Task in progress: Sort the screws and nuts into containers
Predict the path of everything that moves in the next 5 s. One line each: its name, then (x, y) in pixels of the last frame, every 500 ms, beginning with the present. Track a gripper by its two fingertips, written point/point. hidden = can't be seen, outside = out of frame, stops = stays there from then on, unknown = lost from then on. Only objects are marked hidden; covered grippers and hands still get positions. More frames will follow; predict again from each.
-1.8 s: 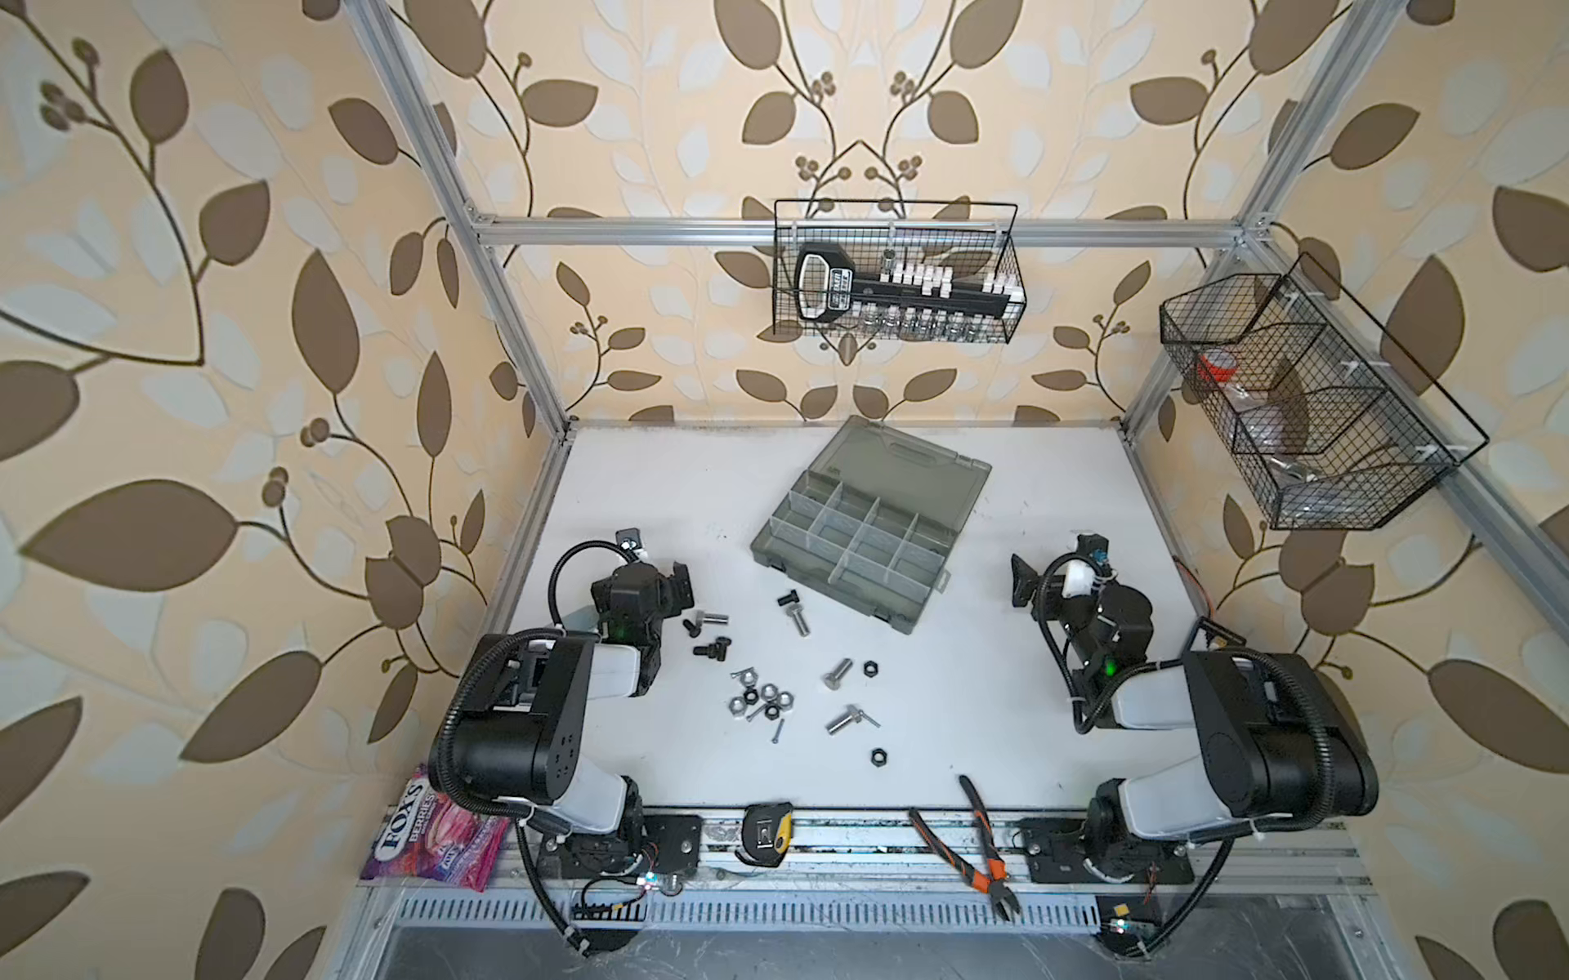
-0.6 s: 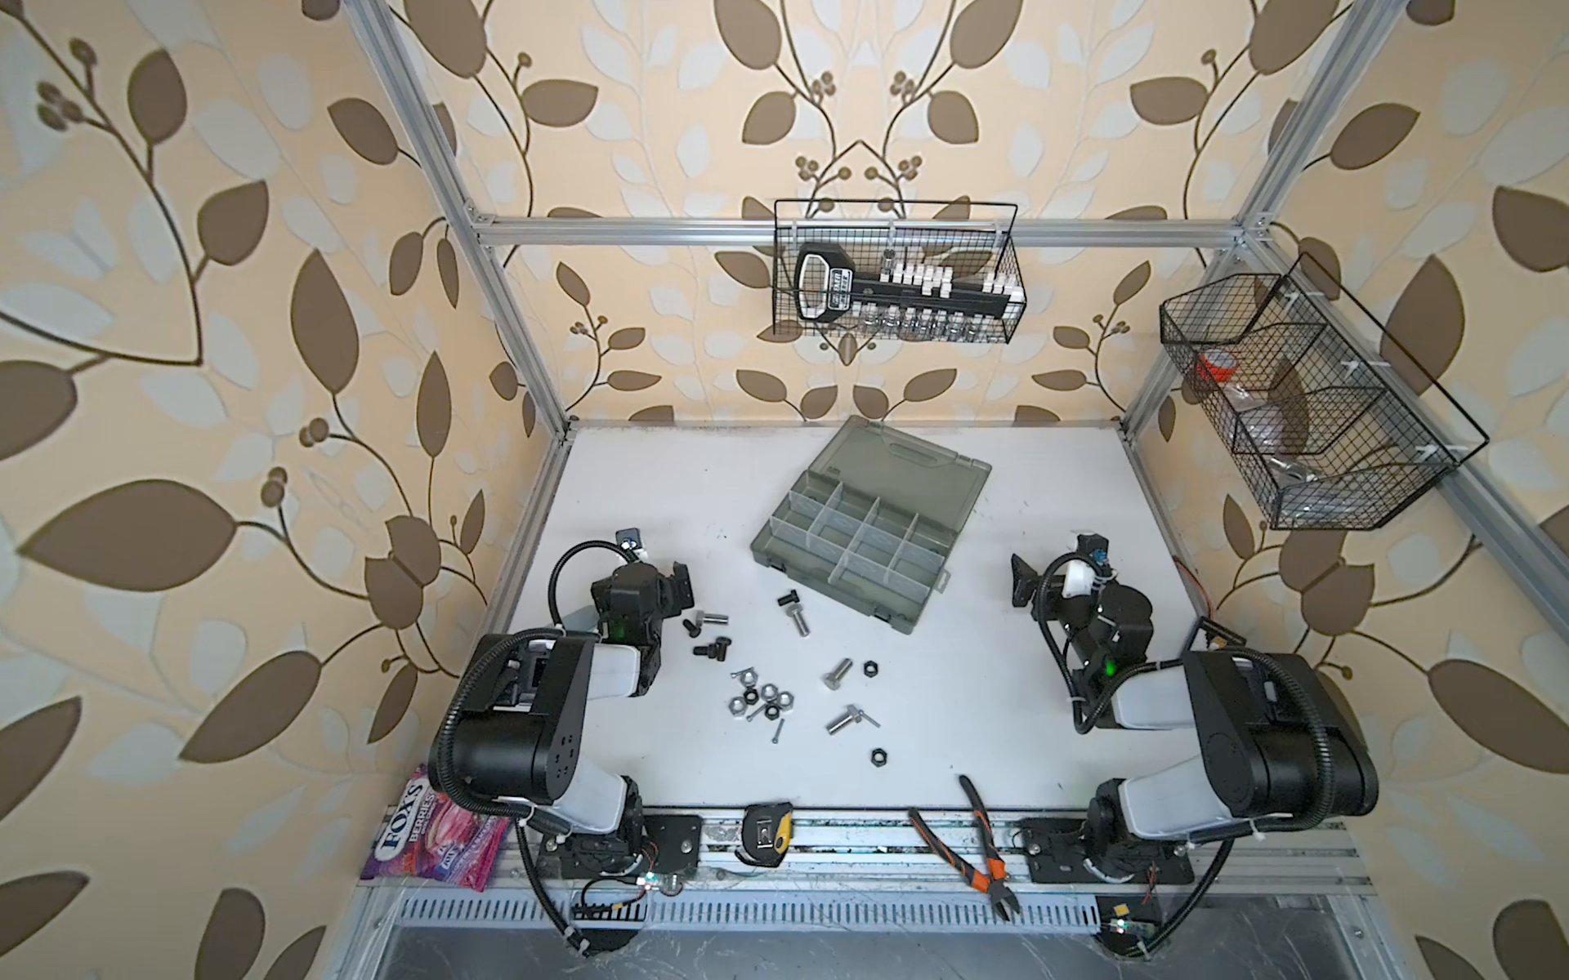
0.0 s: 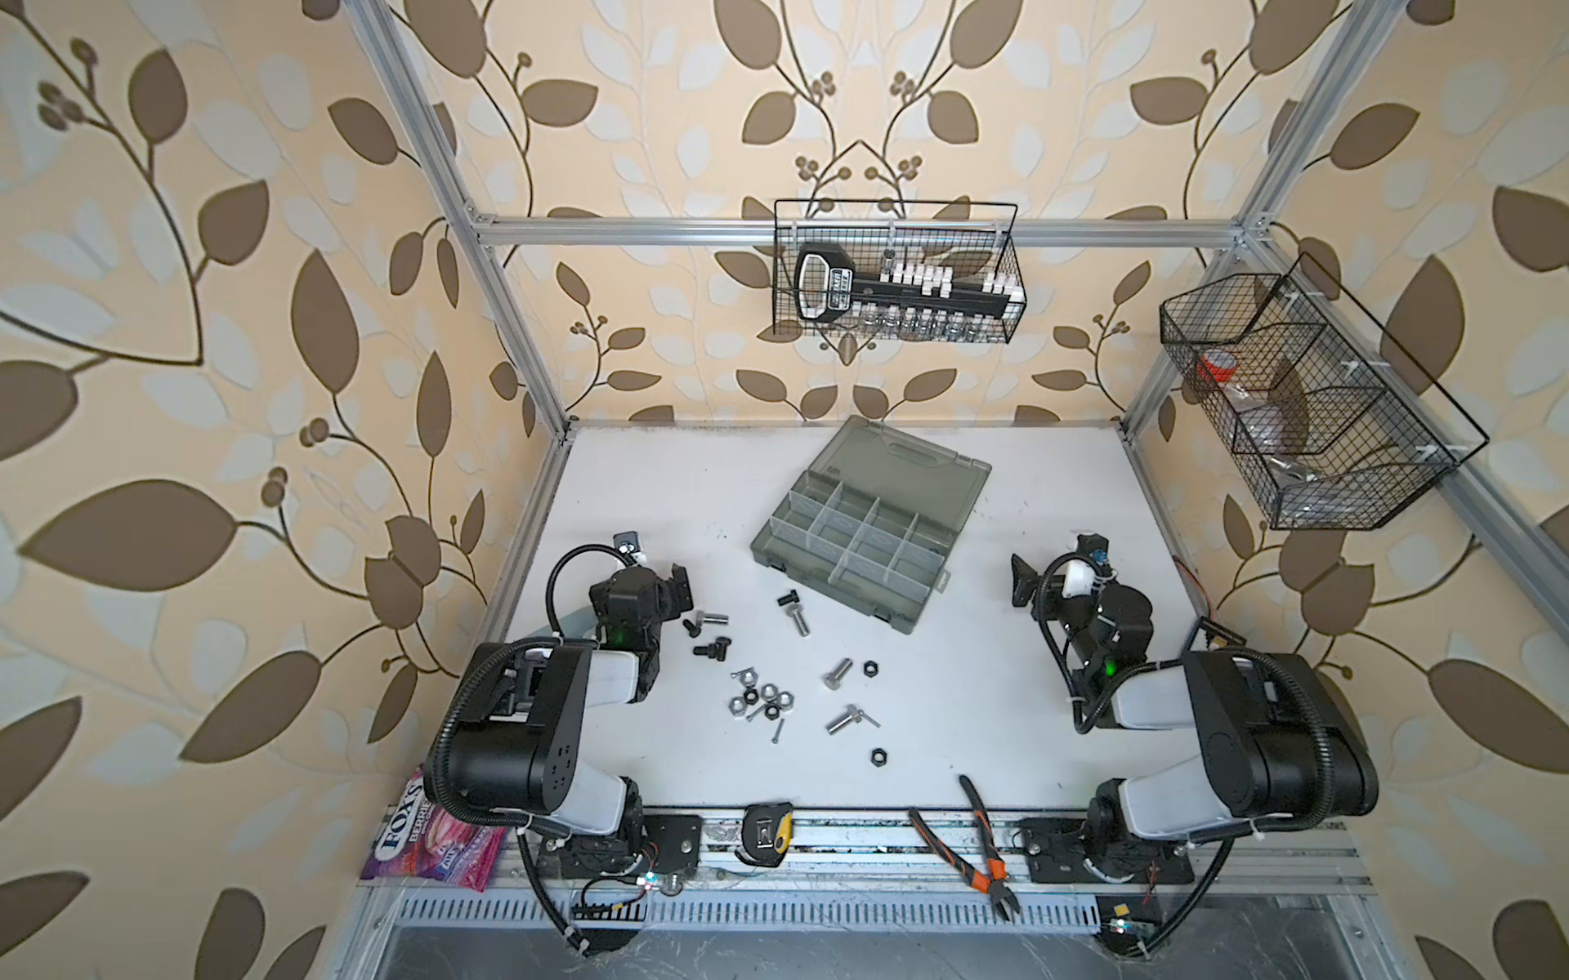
robot's left gripper: (616, 581)/(674, 569) (598, 556)/(660, 541) (603, 539)/(665, 518) (652, 585)/(709, 563) (656, 616)/(710, 587) (649, 628)/(704, 598) (646, 630)/(701, 598) (645, 631)/(700, 599) stops
robot's right gripper: (1014, 558)/(1072, 555) (1017, 536)/(1075, 536) (1037, 490)/(1100, 500) (980, 555)/(1044, 559) (886, 658)/(935, 648) (831, 686)/(866, 675) (817, 695)/(850, 686) (796, 679)/(830, 670) (808, 673)/(828, 666) (819, 668)/(826, 665) (843, 614)/(850, 612)

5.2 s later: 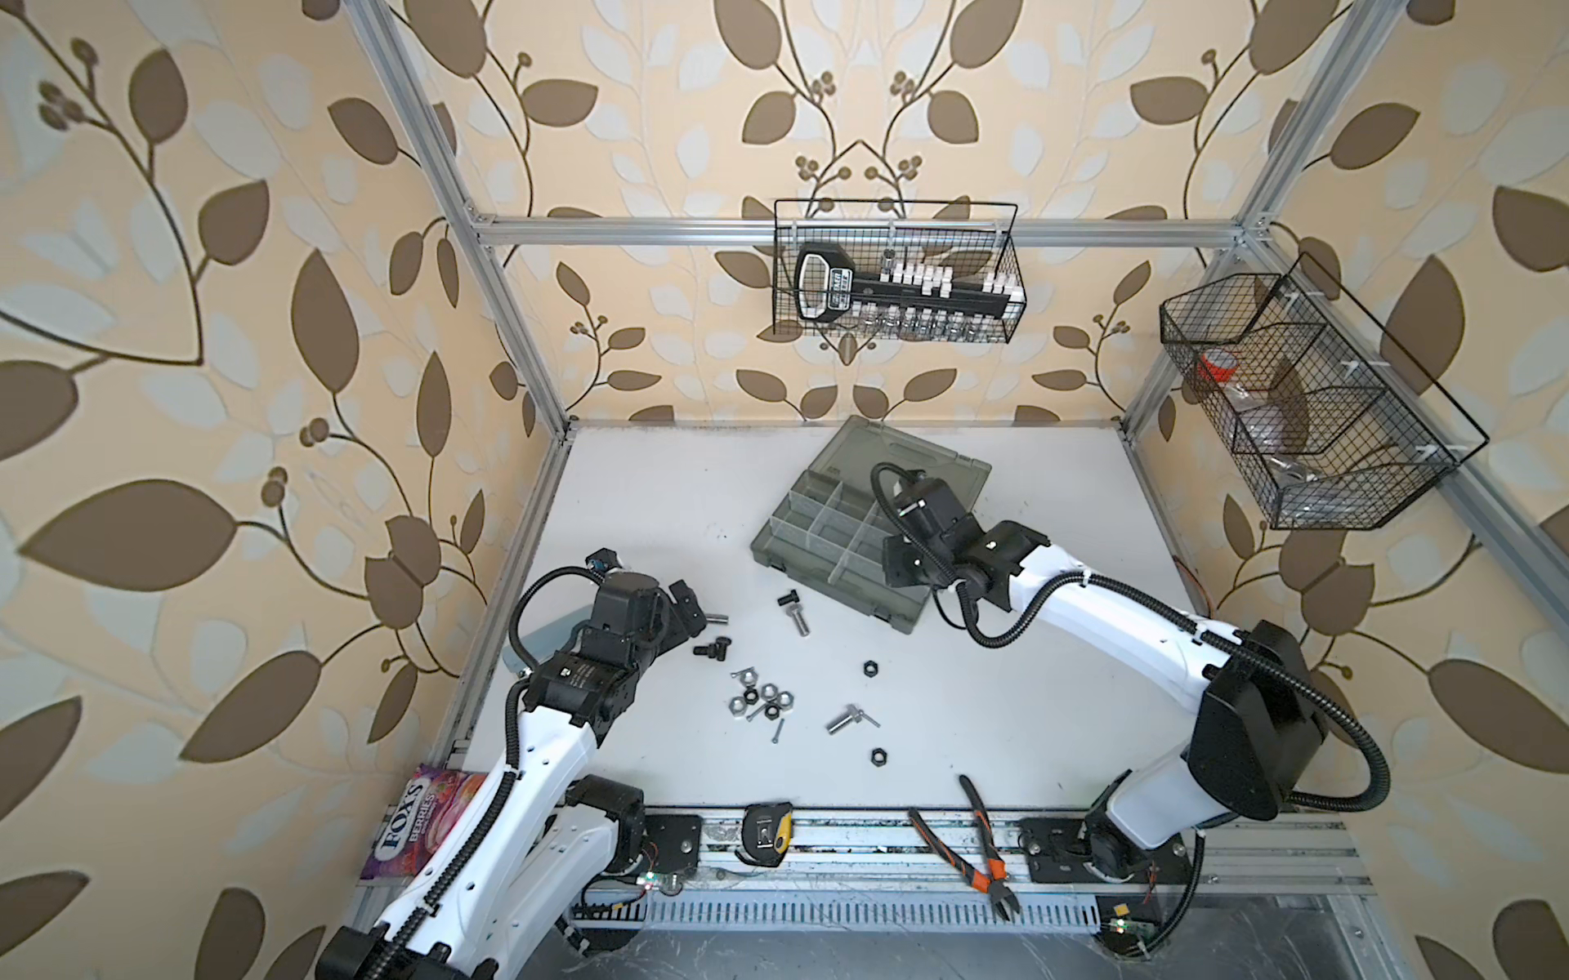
robot's right gripper: (890, 558)/(897, 557) (907, 574)/(914, 573) (898, 583)/(905, 581) (896, 593)/(904, 590) (890, 581)/(907, 574) (846, 674)/(871, 644) (849, 736)/(869, 696) (845, 731)/(861, 692) (845, 705)/(858, 679) (843, 706)/(854, 687) (836, 700)/(840, 693)

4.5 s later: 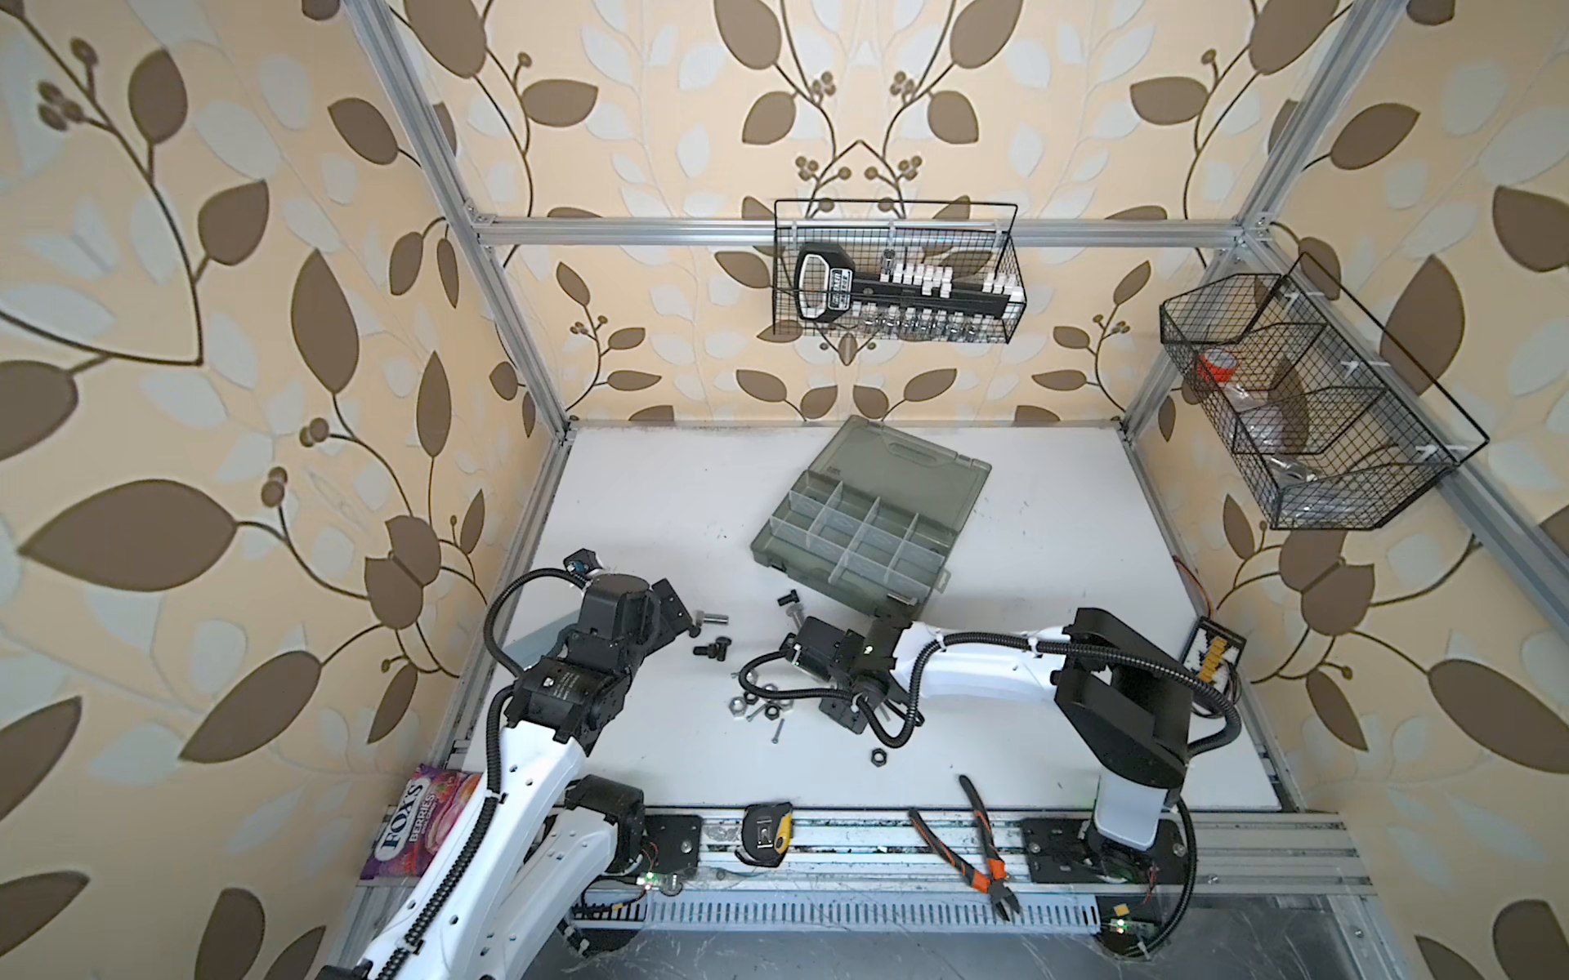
thin silver screw: hidden hidden (870, 719) (866, 733) (861, 747) stops
robot's right gripper: (843, 706)/(854, 687) (836, 700)/(840, 693) (844, 652)/(849, 646) (877, 574)/(883, 570) (865, 572)/(871, 568) (861, 575)/(870, 569) (853, 574)/(867, 566) (806, 603)/(827, 591) (789, 632)/(811, 620) (795, 627)/(802, 623) (806, 632)/(812, 628)

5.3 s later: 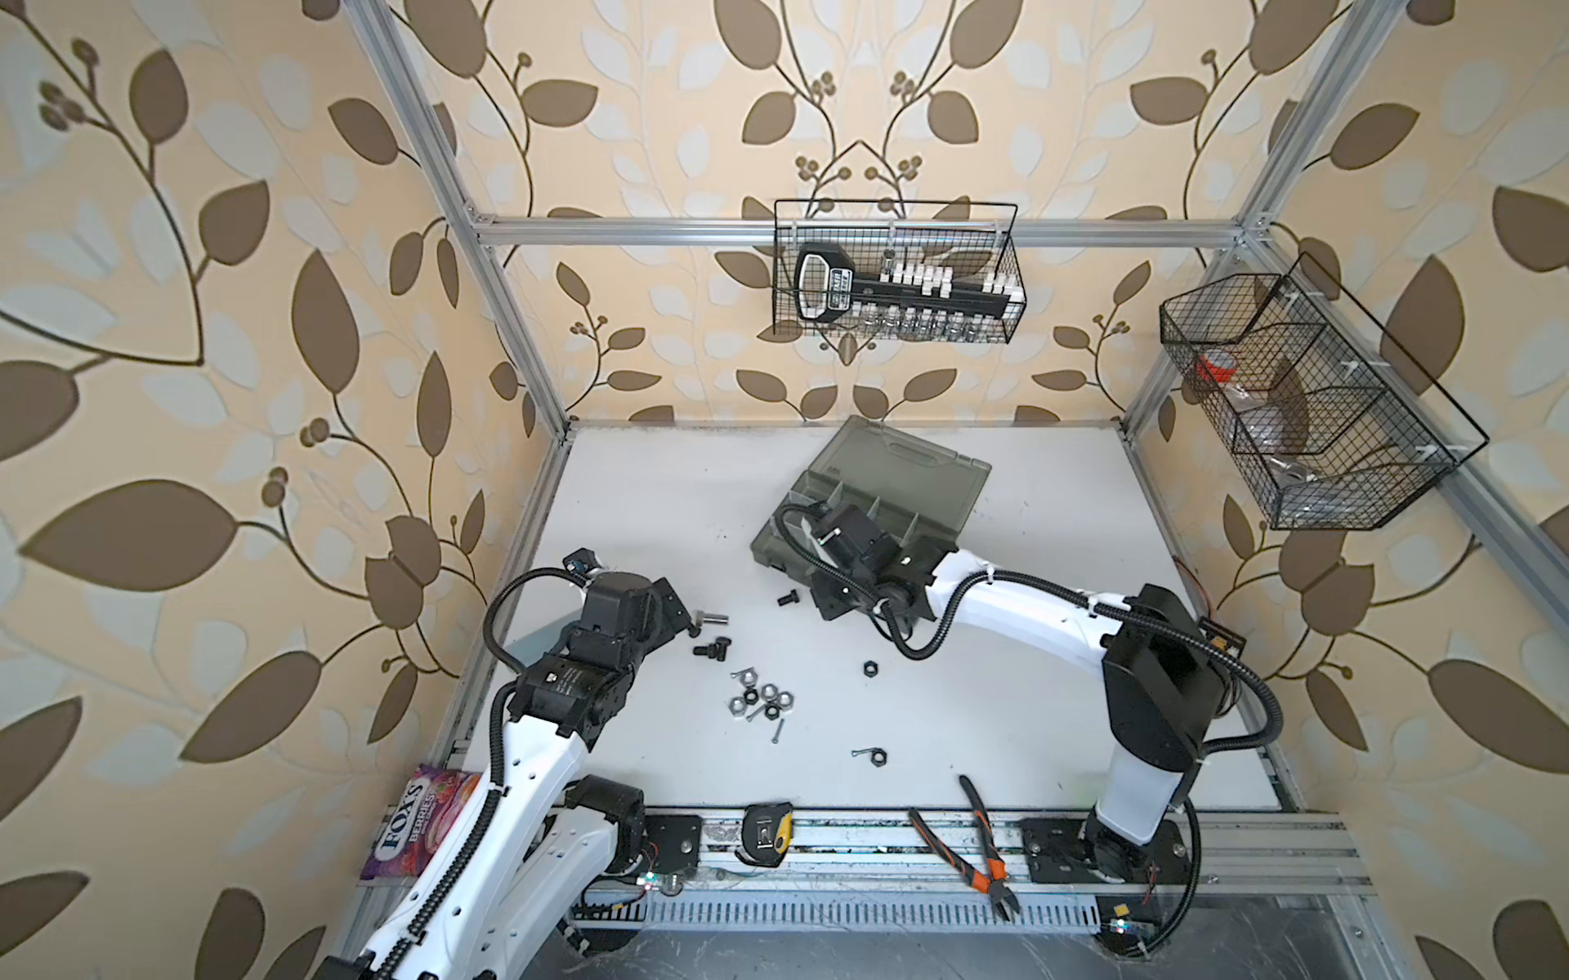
robot's left gripper: (610, 628)/(669, 593) (610, 628)/(670, 593) (610, 628)/(670, 593) (612, 630)/(671, 595) (615, 631)/(675, 597) (615, 638)/(672, 600) (586, 657)/(641, 609) stops
robot's right gripper: (819, 587)/(825, 584) (873, 573)/(879, 571) (871, 586)/(877, 584) (868, 592)/(879, 588) (865, 578)/(880, 574) (791, 594)/(811, 582) (716, 613)/(734, 596) (704, 628)/(724, 605) (706, 628)/(721, 610) (710, 620)/(715, 614) (748, 594)/(754, 589)

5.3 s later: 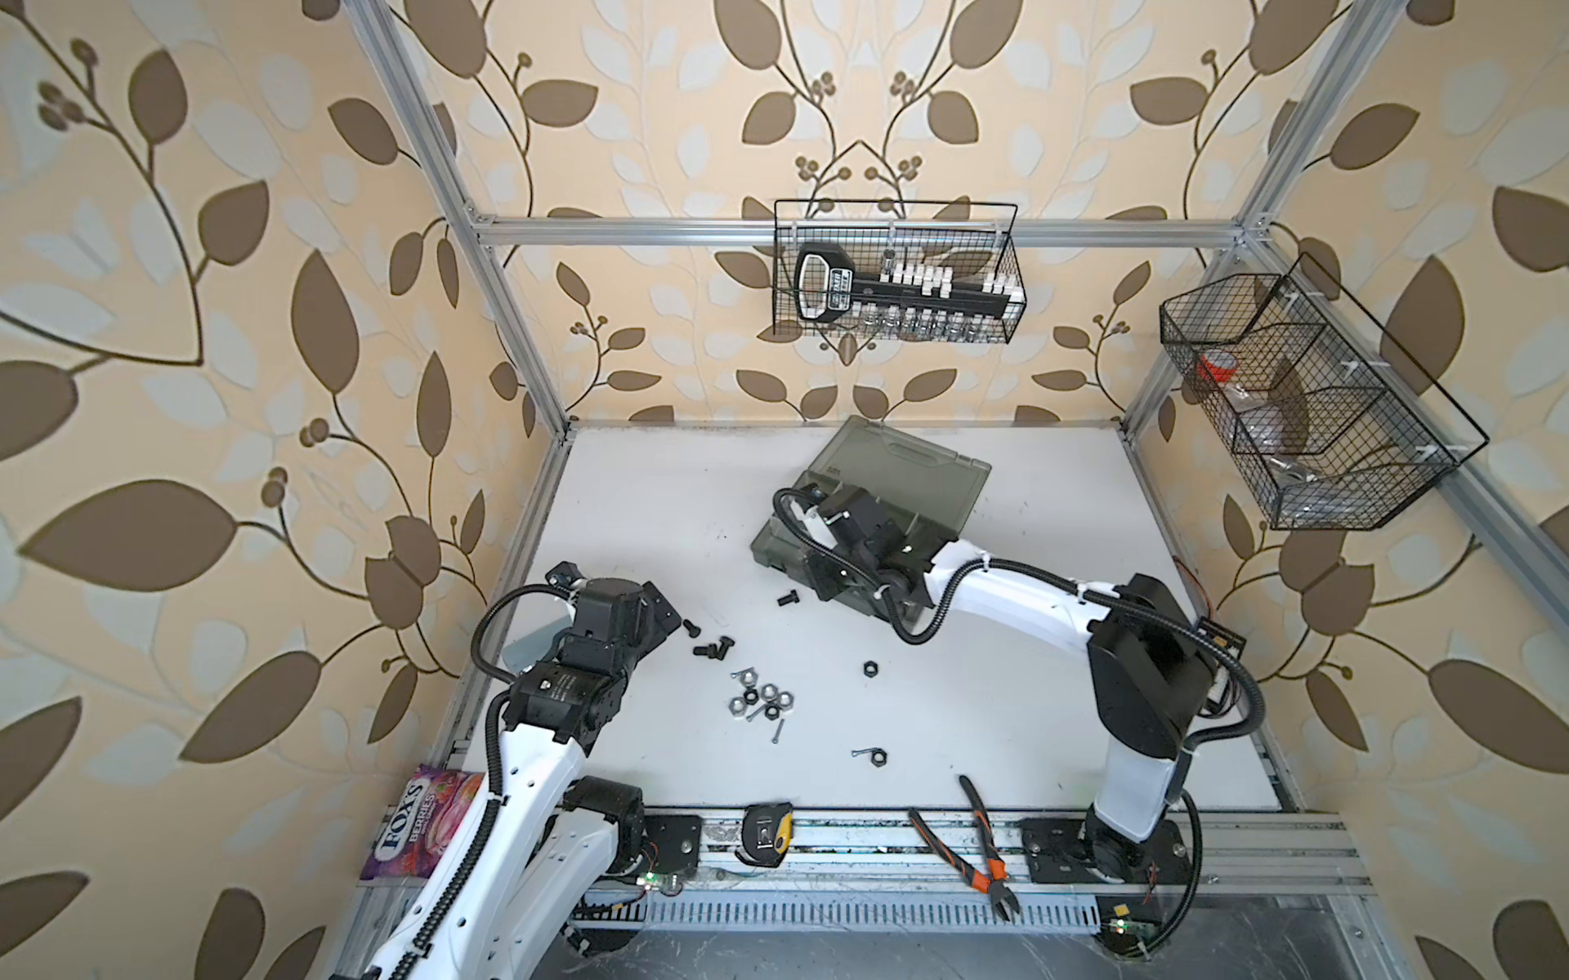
robot's left gripper: (603, 640)/(658, 598) (626, 631)/(679, 590) (627, 630)/(679, 590) (629, 630)/(681, 590) (653, 638)/(692, 610) (670, 637)/(695, 617) (680, 636)/(701, 621) (688, 627)/(697, 620) (692, 624)/(695, 621) (735, 573)/(739, 570) (785, 540)/(789, 538)
robot's right gripper: (805, 565)/(812, 562) (880, 579)/(887, 576) (886, 587)/(893, 585) (885, 592)/(908, 582) (890, 548)/(949, 532) (918, 531)/(981, 524) (919, 540)/(981, 533) (919, 540)/(981, 533) (919, 539)/(982, 532) (935, 534)/(999, 533) (938, 537)/(1002, 537)

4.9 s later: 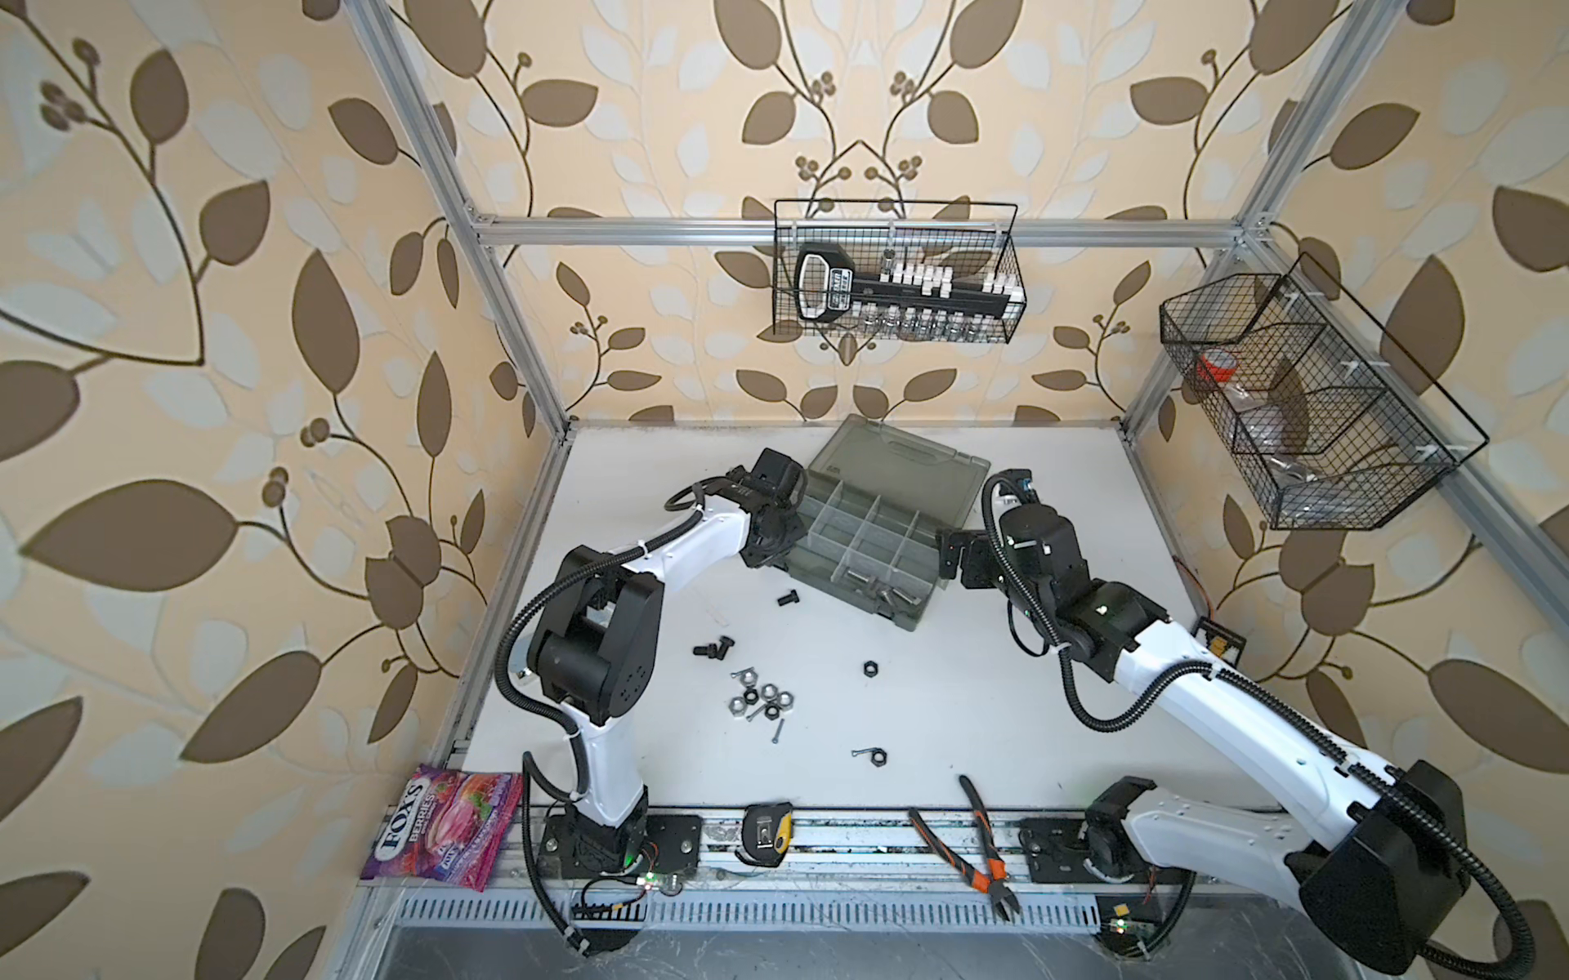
robot's left gripper: (779, 543)/(782, 541) (785, 542)/(795, 536) (771, 557)/(793, 547) (757, 601)/(795, 607) (776, 594)/(808, 608) (781, 592)/(810, 603) (791, 602)/(812, 609) (795, 607)/(807, 610) (792, 611)/(797, 612) (809, 560)/(814, 560) (815, 565)/(820, 566)

